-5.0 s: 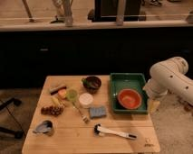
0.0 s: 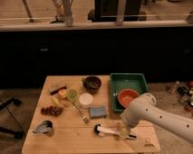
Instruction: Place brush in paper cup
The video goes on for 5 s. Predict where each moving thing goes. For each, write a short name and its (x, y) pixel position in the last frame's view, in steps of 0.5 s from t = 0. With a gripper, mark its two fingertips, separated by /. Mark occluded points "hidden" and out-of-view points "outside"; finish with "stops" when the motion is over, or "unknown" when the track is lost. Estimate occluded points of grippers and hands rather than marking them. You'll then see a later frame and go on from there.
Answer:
white dish brush with black bristles: (114, 132) (112, 132) (111, 131) (109, 131) (108, 131) (106, 130) (105, 130) (103, 130) (101, 129) (100, 129) (98, 129)
robot's right gripper: (120, 137)/(120, 116) (119, 139)/(119, 118) (119, 141)/(118, 120) (117, 142)/(117, 123) (117, 135)/(117, 130) (117, 133)/(117, 130) (115, 131)/(115, 129) (111, 130)/(111, 128) (108, 130)/(108, 127) (104, 129)/(104, 125) (101, 127)/(101, 124)

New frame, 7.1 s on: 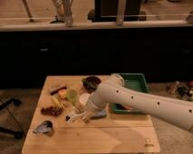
white dish brush with black bristles: (82, 115) (86, 111) (87, 106) (89, 101) (91, 95) (94, 91) (93, 91) (93, 92) (92, 92) stops
robot's right gripper: (85, 112)/(85, 111) (90, 109)/(89, 107) (91, 105)/(91, 103) (91, 98)/(91, 97) (96, 93)/(95, 91) (98, 89)/(98, 87) (96, 89)/(96, 88) (96, 89)/(96, 87) (97, 89)/(96, 87) (96, 89)/(95, 88) (96, 90)/(95, 89)

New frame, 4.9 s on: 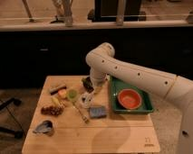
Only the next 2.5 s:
white dish brush with black bristles: (92, 93) (91, 94) (90, 94) (86, 95) (85, 95) (85, 96)
white paper cup: (86, 100) (86, 100) (86, 100) (84, 102) stops
robot's right gripper: (96, 90)/(95, 89) (95, 91)/(94, 90) (92, 92)/(92, 91) (90, 94)/(89, 93) (90, 95)/(89, 93) (89, 96)/(88, 94)

